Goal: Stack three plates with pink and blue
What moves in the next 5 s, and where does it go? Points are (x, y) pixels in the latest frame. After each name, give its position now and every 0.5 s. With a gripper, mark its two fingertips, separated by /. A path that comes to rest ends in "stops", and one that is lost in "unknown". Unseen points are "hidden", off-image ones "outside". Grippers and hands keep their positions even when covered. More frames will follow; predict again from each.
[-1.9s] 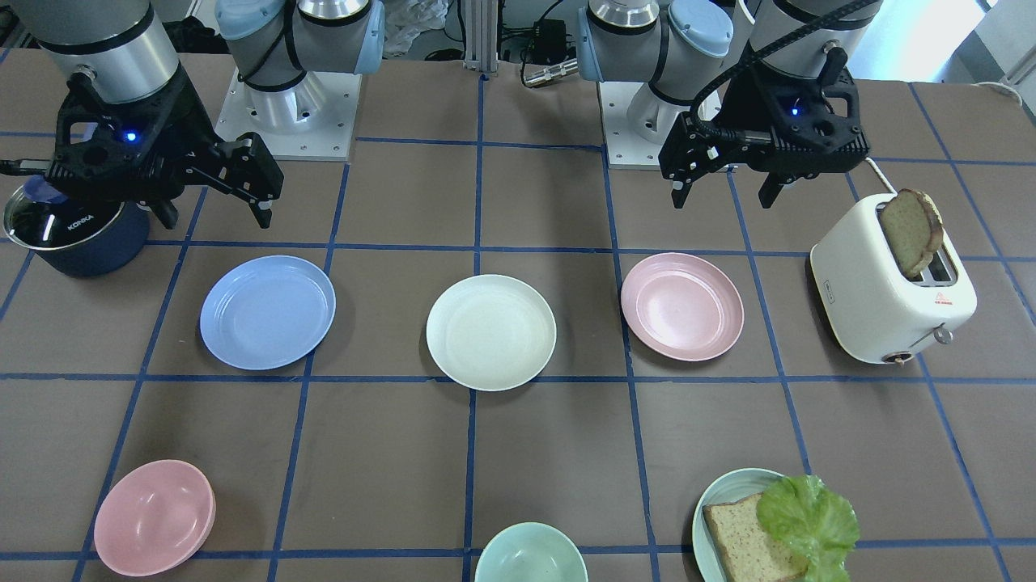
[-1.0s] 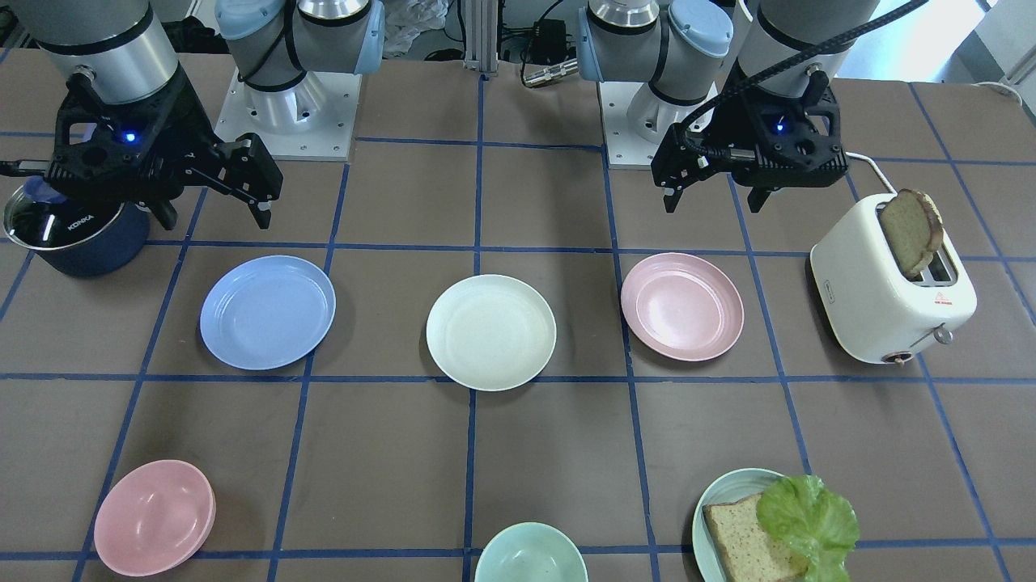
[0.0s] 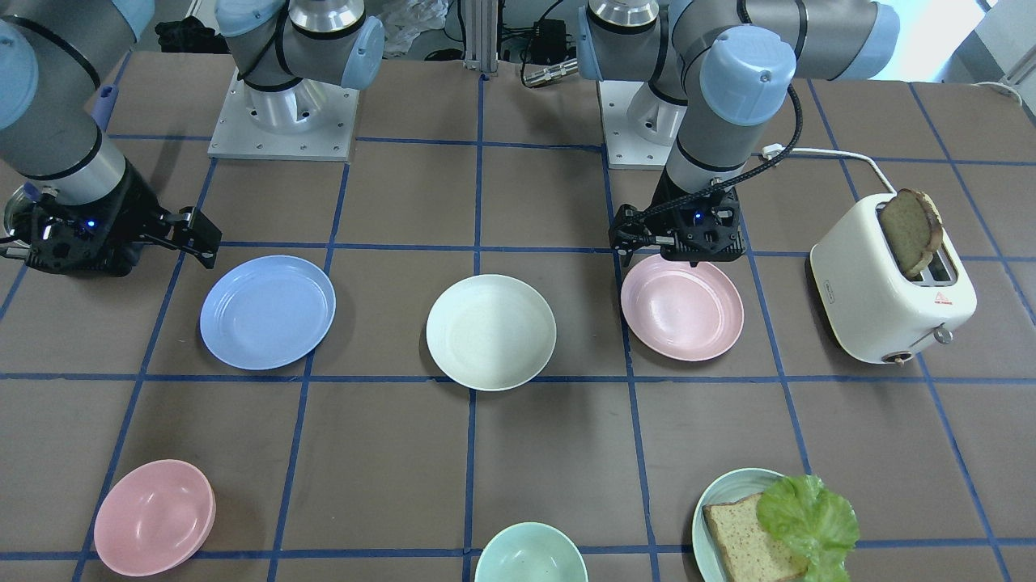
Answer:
blue plate: (267, 312) (267, 312) (268, 312) (270, 312) (273, 312) (263, 319) (248, 329) (244, 331) (238, 328) stops
robot's left gripper: (688, 262)/(627, 263) (673, 270)/(620, 271) (661, 282)/(616, 285) (651, 286)/(616, 288) (645, 285)/(613, 286) (635, 289)/(605, 289) (634, 295)/(604, 294) (630, 301)/(607, 300) (624, 303)/(611, 303) (627, 305)/(623, 305) (630, 310)/(627, 310)
robot's right gripper: (213, 262)/(145, 259) (219, 276)/(162, 273) (230, 295)/(178, 292) (235, 304)/(187, 302) (223, 308)/(213, 308) (204, 315)/(202, 315) (185, 322)/(183, 322) (182, 324)/(179, 324) (175, 322)/(172, 322) stops

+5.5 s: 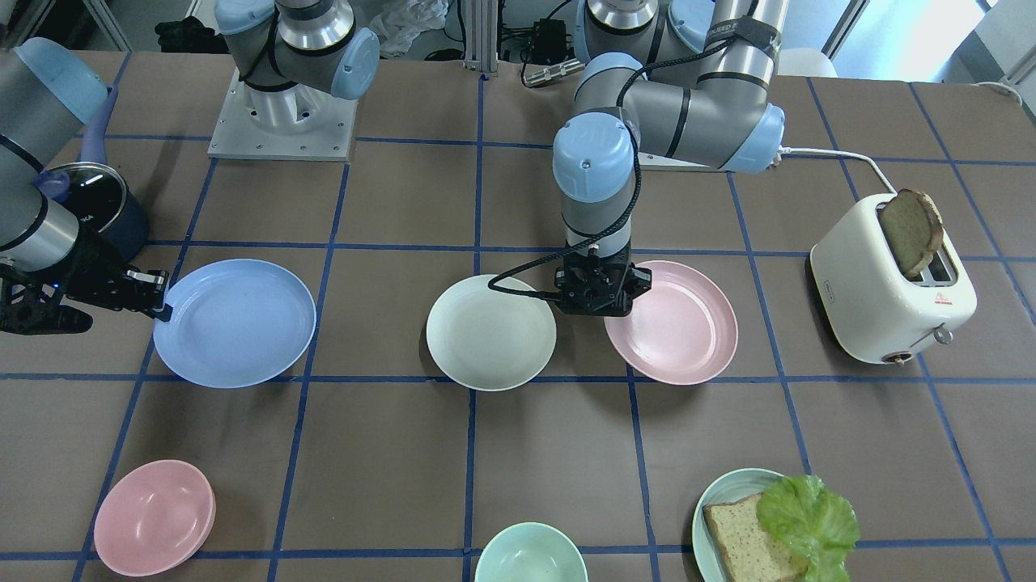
pink plate: (670, 322) (628, 331) (584, 337) (538, 340) (514, 334) (497, 325) (499, 323) (499, 323) (496, 327) stops
robot's left gripper: (608, 312)/(605, 312) (561, 321)/(558, 321) (516, 331)/(513, 331) (472, 344)/(469, 344) (447, 343)/(445, 344) (437, 339)/(434, 340) (439, 332)/(437, 333) (440, 340)/(437, 341) stops

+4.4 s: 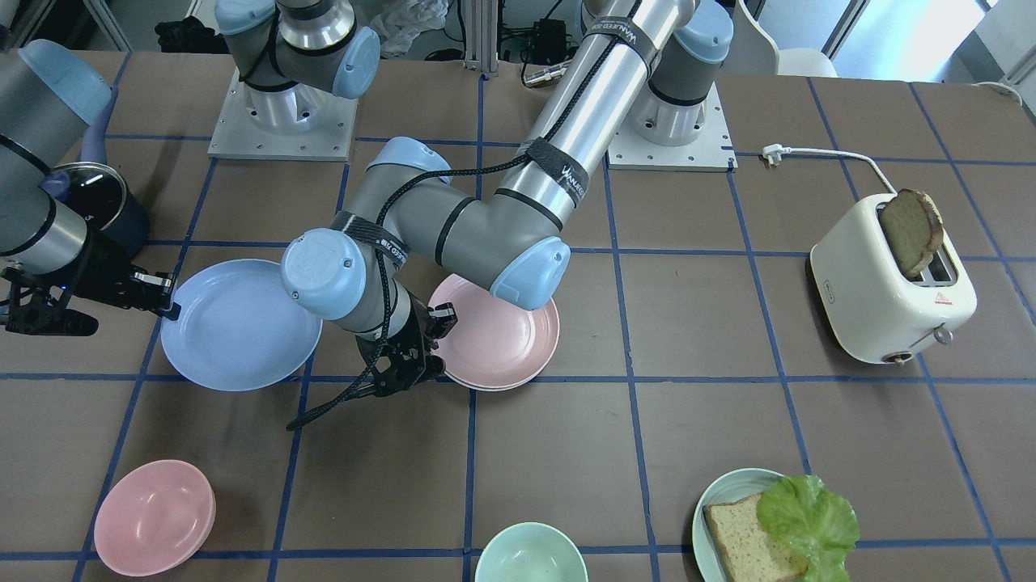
blue plate: (241, 325) (243, 325) (244, 325) (271, 325) (310, 325) (368, 332) (415, 337) (446, 339) (477, 341) stops
robot's left gripper: (435, 345)/(432, 346) (437, 342)/(435, 343) (446, 330)/(412, 345) (464, 314)/(404, 336) (525, 303)/(455, 317) (620, 299)/(541, 303) (713, 289)/(634, 283) (734, 272)/(656, 261) (724, 263)/(647, 248) (729, 256)/(651, 242) (732, 260)/(654, 247)
robot's right gripper: (178, 313)/(175, 313) (180, 313)/(178, 313) (181, 313)/(178, 313) (196, 315)/(194, 315) (249, 312)/(246, 311) (302, 319)/(299, 319) (372, 308)/(370, 308) (407, 311)/(405, 311) (423, 316)/(419, 315) (432, 320)/(400, 313) (402, 324)/(343, 313)

